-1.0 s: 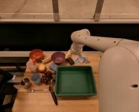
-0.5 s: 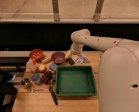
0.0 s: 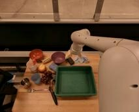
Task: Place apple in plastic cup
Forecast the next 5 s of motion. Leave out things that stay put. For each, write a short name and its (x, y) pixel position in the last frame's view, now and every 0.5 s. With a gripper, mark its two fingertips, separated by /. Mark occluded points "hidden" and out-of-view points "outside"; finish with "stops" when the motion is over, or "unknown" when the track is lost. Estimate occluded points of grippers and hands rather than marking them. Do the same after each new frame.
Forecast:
robot's right gripper: (68, 58)/(82, 58) (68, 58)/(82, 58) (67, 58)/(80, 57) (62, 57)/(74, 53) (49, 60)/(59, 52) (47, 61)/(57, 53) (41, 64)/(51, 55) (39, 69)/(48, 60) (41, 71)/(49, 63) (39, 72)/(48, 64) (40, 71)/(46, 65)

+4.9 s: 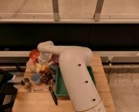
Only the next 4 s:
red-yellow apple: (43, 69) (43, 67) (42, 66) (41, 64) (38, 70) (35, 76) (37, 73) (37, 73) (35, 77)
robot's right gripper: (39, 71)/(46, 65) (43, 69)/(45, 67) (44, 63)/(45, 63) (43, 64)/(43, 64) (39, 71)/(40, 70) (35, 77)/(37, 75) (35, 76)/(42, 68) (35, 76)/(42, 67) (32, 77)/(38, 68)

